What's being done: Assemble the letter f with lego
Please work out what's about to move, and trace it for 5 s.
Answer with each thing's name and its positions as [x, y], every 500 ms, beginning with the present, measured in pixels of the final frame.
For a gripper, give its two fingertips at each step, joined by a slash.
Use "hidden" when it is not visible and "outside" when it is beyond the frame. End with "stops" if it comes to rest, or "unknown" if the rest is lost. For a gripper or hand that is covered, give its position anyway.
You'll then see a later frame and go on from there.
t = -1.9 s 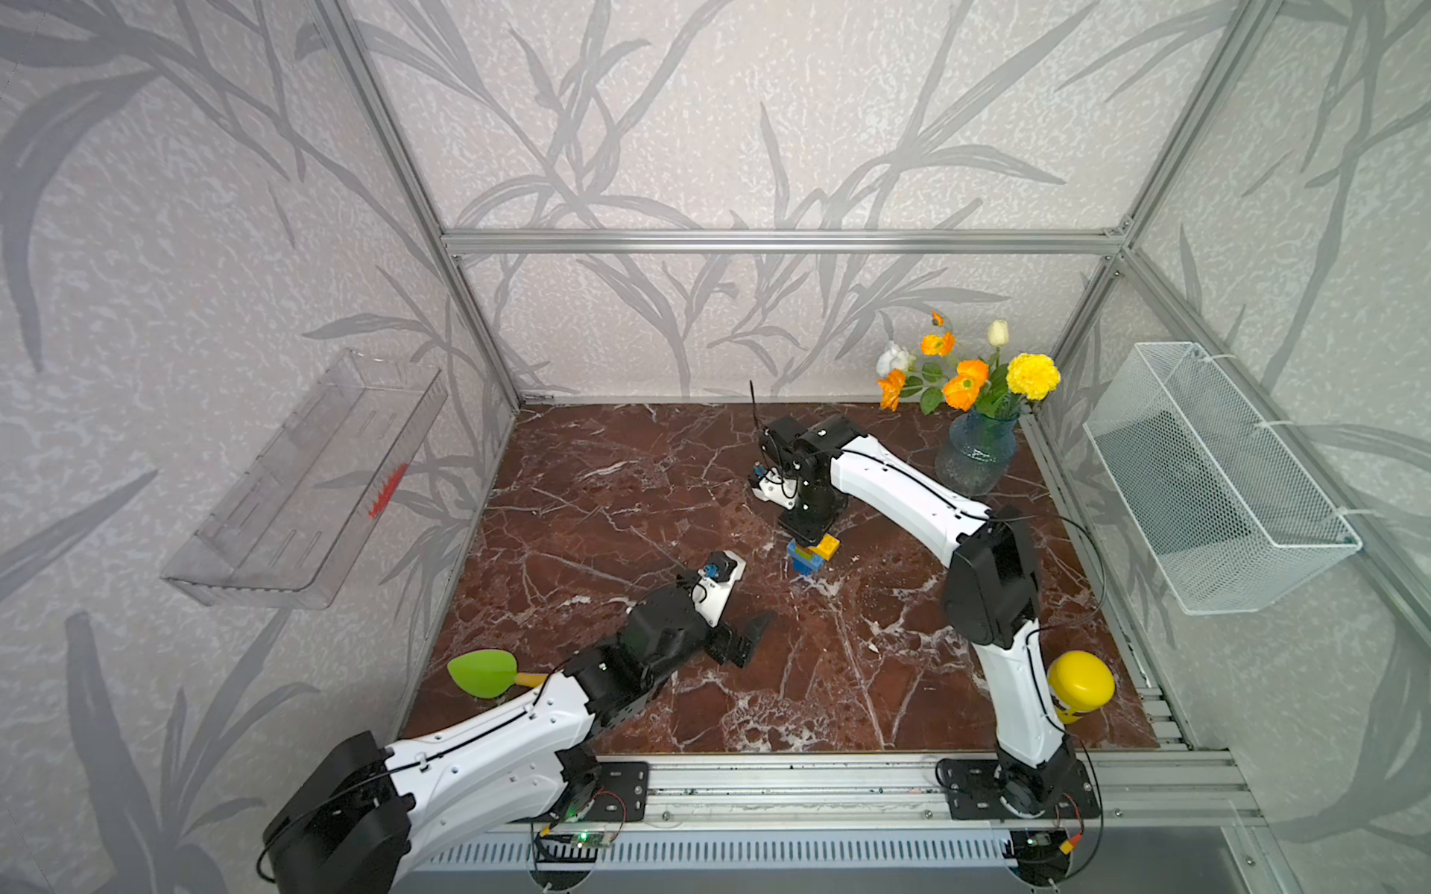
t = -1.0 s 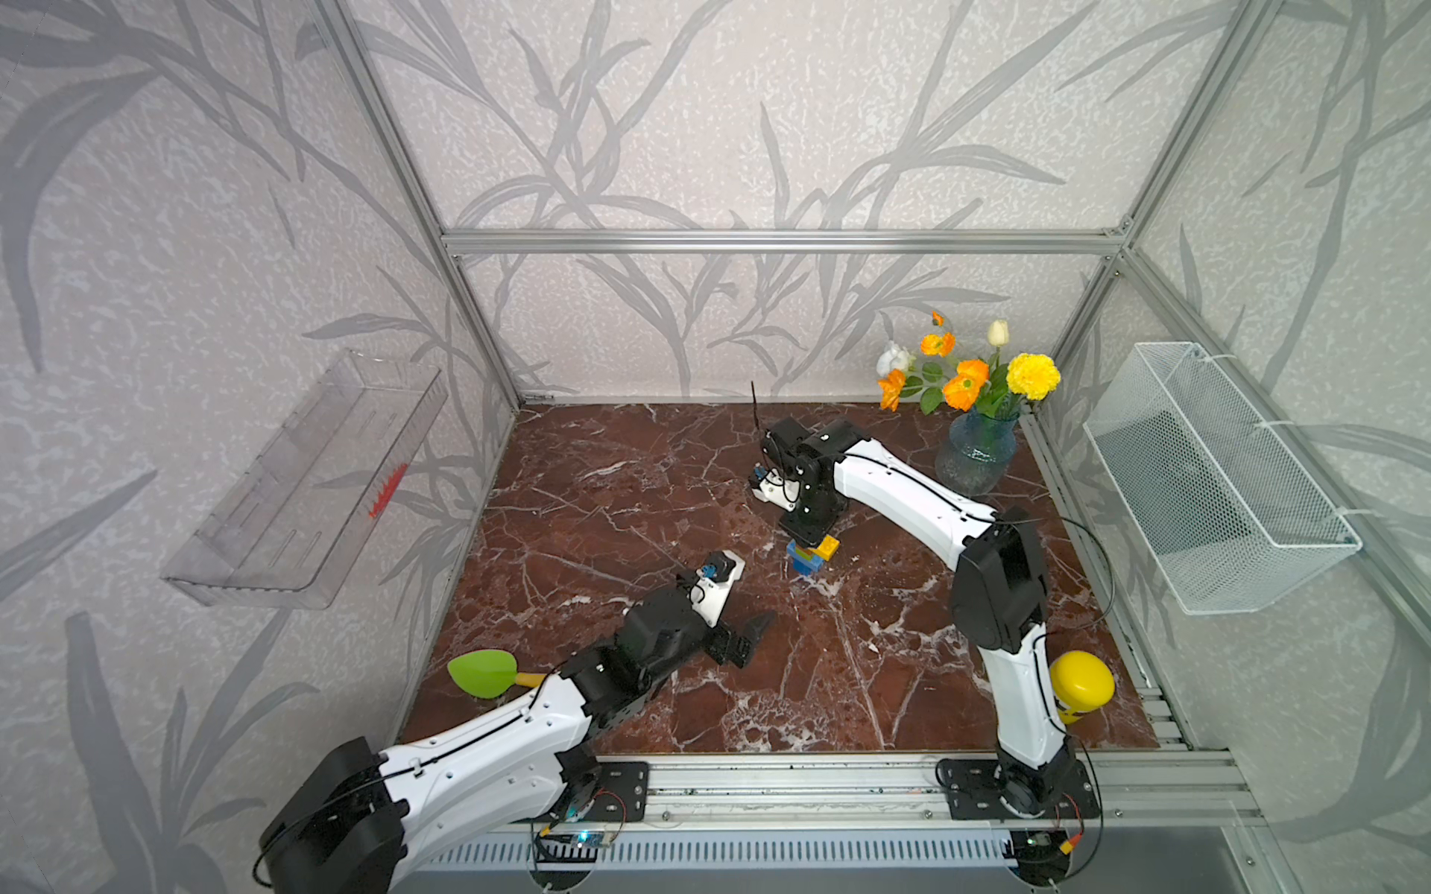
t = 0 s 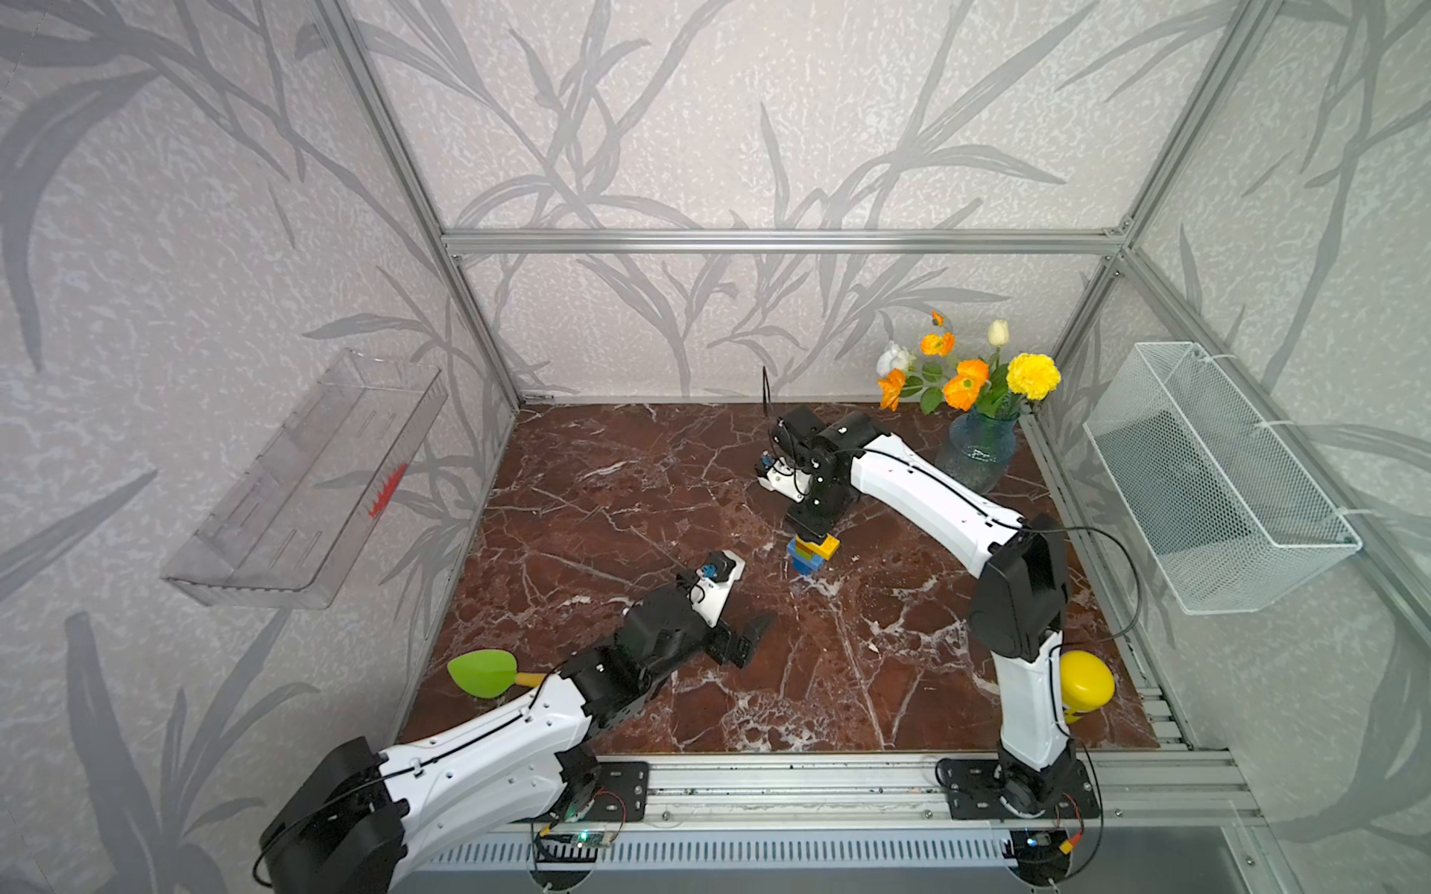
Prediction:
blue, green and yellow lego assembly: [809, 552] [809, 552] [809, 552] [809, 552] [809, 552] [805, 551] [799, 542] [787, 538] [778, 545] [775, 552] [773, 561]
robot's right gripper: [805, 537]/[823, 514] [819, 545]/[838, 524] [817, 549]/[833, 531] [817, 551]/[832, 534] [817, 553]/[831, 538] [818, 553]/[830, 540] [812, 543]/[825, 535] [802, 537]/[812, 533] [793, 548]/[802, 547] stops

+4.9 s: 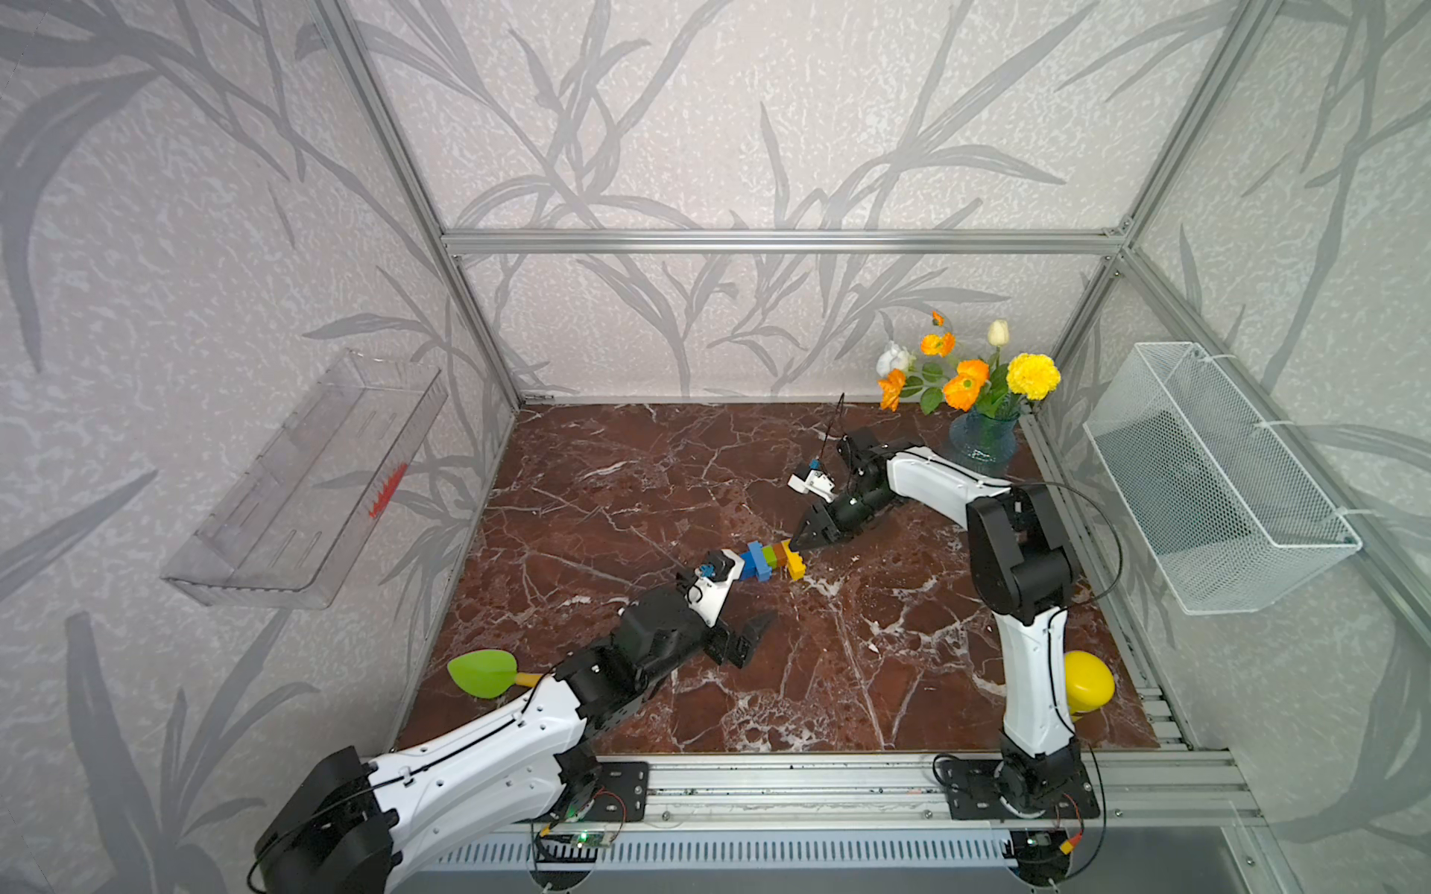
robot's left gripper: [726, 573]/[773, 612] [725, 572]/[772, 611] [724, 572]/[771, 611] [724, 573]/[771, 612] [723, 574]/[771, 613] [724, 574]/[772, 613] [723, 569]/[771, 607] [688, 498]/[749, 526] [612, 456]/[679, 468] [549, 500]/[612, 494] [554, 528]/[612, 520]
robot's right gripper: [791, 548]/[804, 548] [800, 557]/[809, 556] [791, 584]/[793, 583] [791, 583]/[794, 581] [793, 573]/[796, 572] [787, 549]/[790, 547] [790, 541]/[796, 538] [832, 493]/[856, 481] [894, 498]/[949, 486] [919, 508]/[976, 500] [923, 512]/[980, 504]

